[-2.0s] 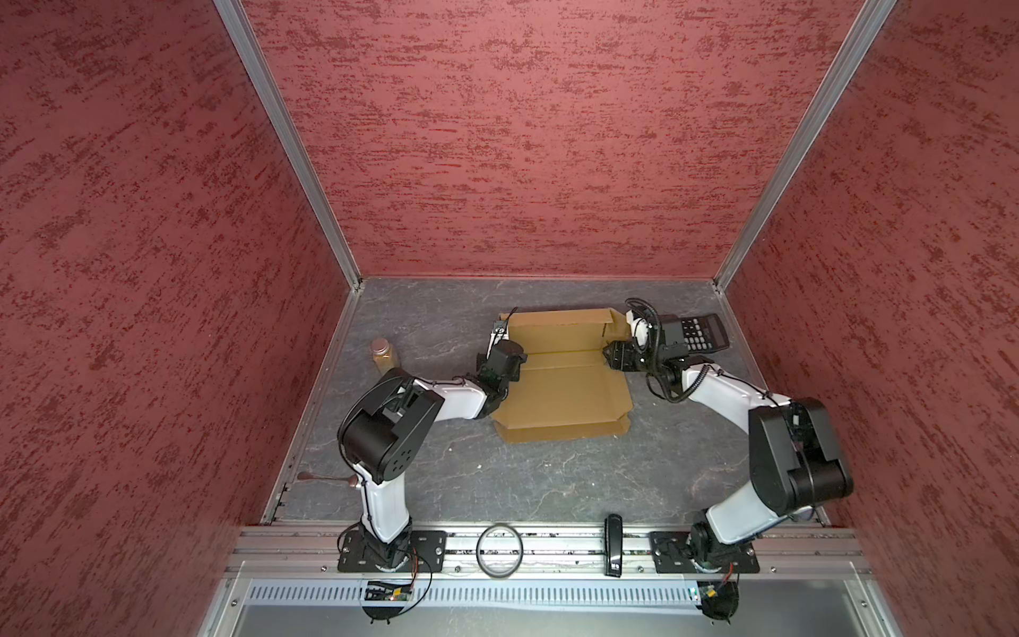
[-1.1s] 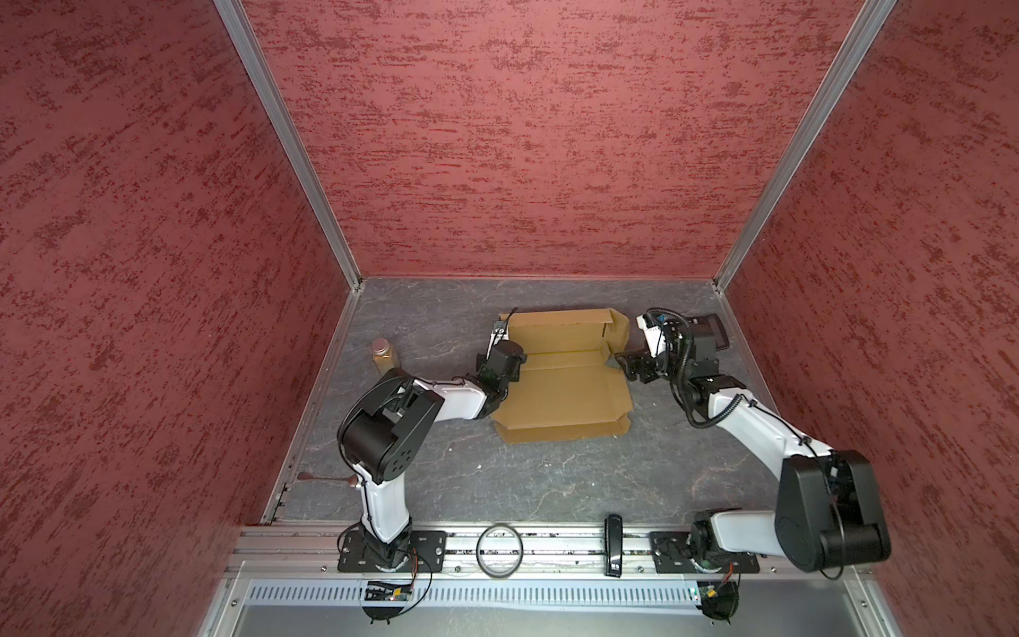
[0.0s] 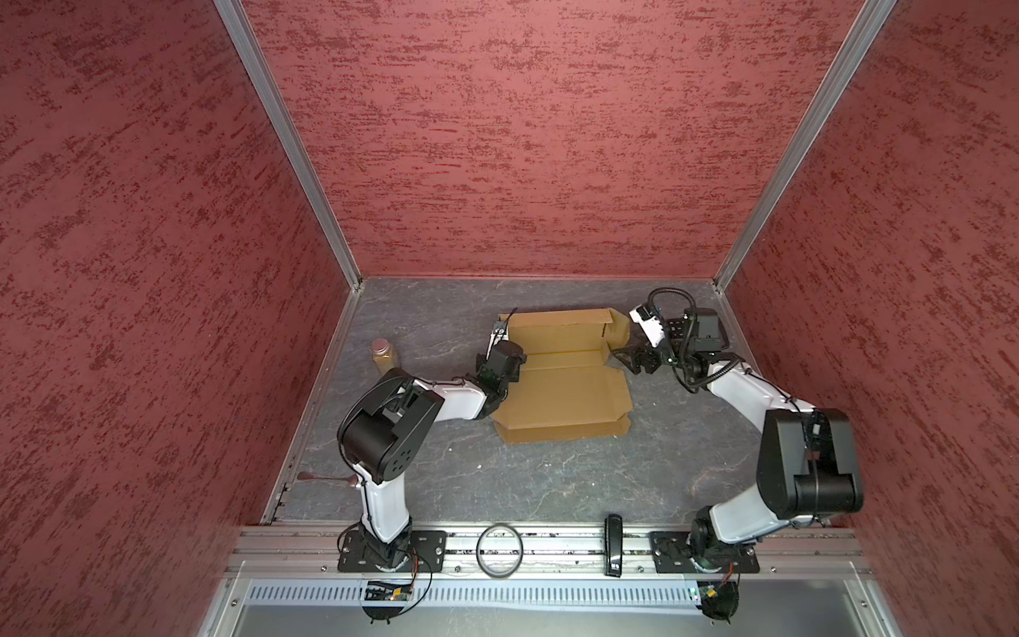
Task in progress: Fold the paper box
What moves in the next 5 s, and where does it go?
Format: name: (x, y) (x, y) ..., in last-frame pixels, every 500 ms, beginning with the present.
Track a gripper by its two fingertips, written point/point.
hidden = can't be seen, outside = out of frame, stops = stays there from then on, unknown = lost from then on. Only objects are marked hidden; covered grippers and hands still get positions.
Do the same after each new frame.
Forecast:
robot's right gripper: (614, 351)/(634, 334) (642, 340)/(667, 327) (637, 349)/(661, 338) (626, 342)/(648, 330) (614, 340)/(635, 327) (606, 338)/(626, 325) (600, 337)/(618, 325) (599, 332)/(615, 322) (596, 332)/(610, 322) stops

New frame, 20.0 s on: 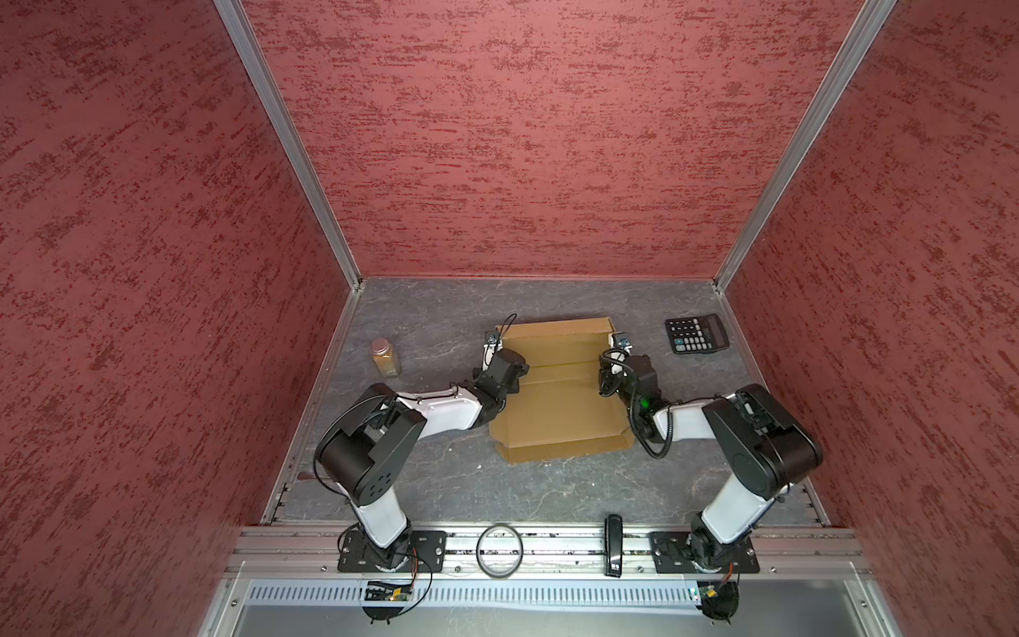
brown cardboard box: (560, 389) (559, 390) (559, 390) (558, 391) (556, 392) (551, 393) (546, 393) (543, 393) stops

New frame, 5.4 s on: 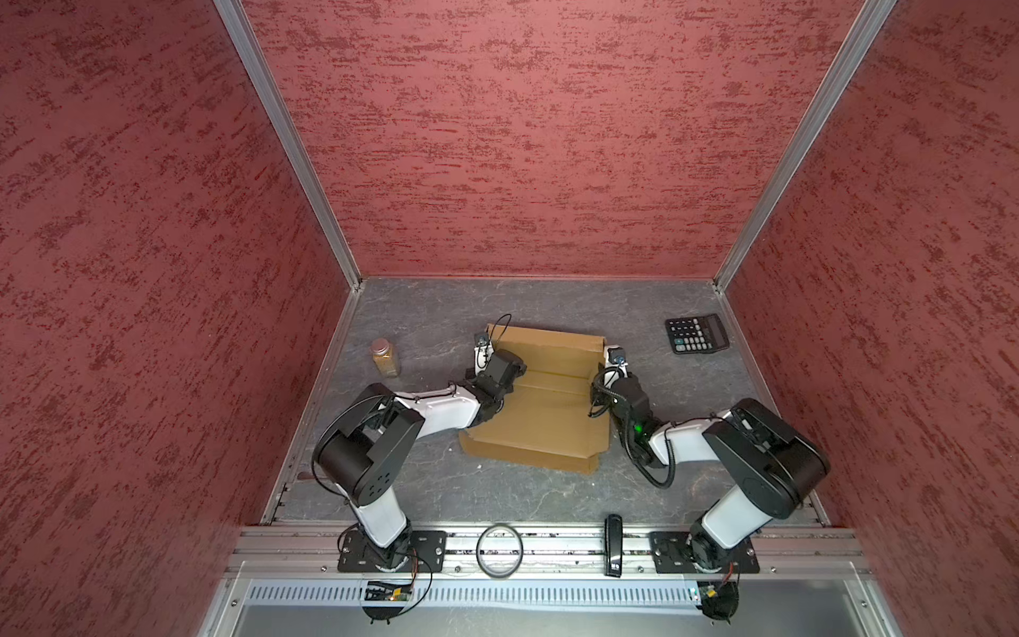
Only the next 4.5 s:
brown cardboard box: (538, 398) (539, 399) (540, 401) (541, 406) (538, 405) (533, 402) (529, 399) (528, 396) (526, 387) (524, 382)
robot's left gripper: (478, 371)/(500, 368) (476, 374)/(500, 370) (473, 373)/(502, 368) (475, 369)/(505, 364) (473, 360)/(504, 356) (461, 354)/(492, 348) (448, 349)/(480, 343) (431, 348)/(463, 341) (422, 355)/(454, 346) (418, 356)/(449, 346)
robot's right gripper: (600, 366)/(601, 366) (599, 366)/(600, 366) (597, 365)/(598, 365) (594, 364)/(595, 364) (588, 361)/(589, 361) (575, 347)/(576, 347) (571, 354)/(572, 354) (579, 369)/(580, 369) (576, 369)/(578, 369) (569, 366)/(581, 365)

